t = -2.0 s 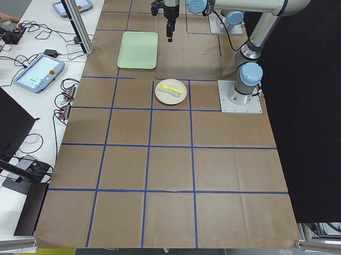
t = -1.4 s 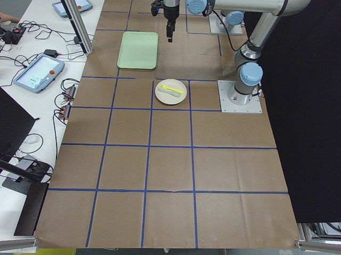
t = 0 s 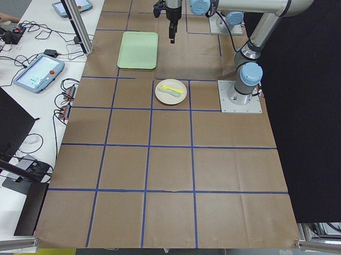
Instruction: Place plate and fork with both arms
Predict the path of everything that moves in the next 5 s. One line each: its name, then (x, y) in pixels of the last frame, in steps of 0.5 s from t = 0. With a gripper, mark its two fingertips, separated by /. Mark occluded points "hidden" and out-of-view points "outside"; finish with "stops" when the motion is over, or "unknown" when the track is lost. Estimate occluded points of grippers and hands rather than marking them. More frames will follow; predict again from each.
cream round plate: (171, 92) (171, 92) (171, 92) (171, 92) (171, 92) (171, 92) (171, 92) (170, 89) (167, 84) (164, 78) (155, 68)
robot's left gripper: (173, 44)/(175, 34) (173, 58)/(175, 47) (173, 82)/(175, 70) (169, 99)/(172, 86) (166, 109)/(168, 96) (166, 108)/(168, 96) (166, 106)/(167, 100) (166, 103)/(166, 102) (165, 101)/(165, 100) (162, 93)/(162, 92) (154, 78)/(154, 77)

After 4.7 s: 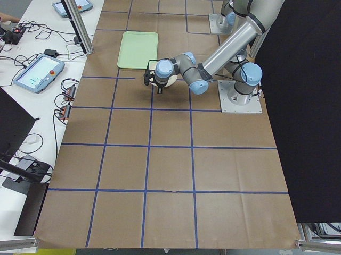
cream round plate: (163, 75) (150, 62) (140, 52) (138, 49) stops
robot's left gripper: (160, 87)/(160, 86) (147, 73)/(147, 72) (133, 61)/(133, 60) (133, 58)/(133, 57) (134, 57)/(134, 57) (132, 57)/(132, 57) (132, 58)/(132, 57) (132, 58)/(135, 50) (146, 47)/(149, 37) (171, 43)/(173, 32) (173, 47)/(174, 36)

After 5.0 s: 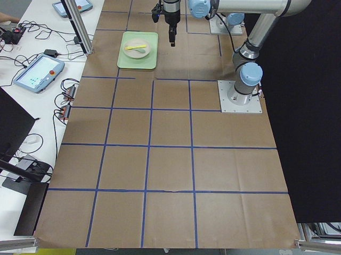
robot's right gripper: outside (138, 12)/(139, 5) (134, 25)/(134, 17) (134, 32)/(135, 24) (134, 38)/(134, 30) (134, 41)/(135, 36) (135, 43)/(136, 39) (136, 47)/(137, 43) stops

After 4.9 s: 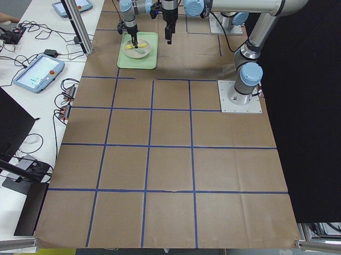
yellow fork: (135, 46) (135, 46) (135, 45) (135, 42) (134, 36) (134, 30) (134, 28) (135, 31) (136, 33) stops
robot's right gripper: (136, 48)/(136, 45) (136, 48)/(136, 45) (136, 47)/(136, 46) (135, 45)/(135, 45) (133, 39)/(133, 38) (133, 32)/(133, 31) (136, 29)/(136, 28) (137, 35)/(137, 34) (137, 36)/(137, 35) (136, 37)/(137, 33) (135, 34)/(136, 27)

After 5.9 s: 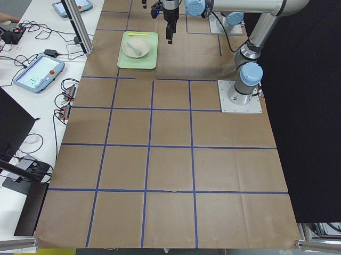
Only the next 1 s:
robot's right gripper: (145, 9)/(145, 1) outside outside

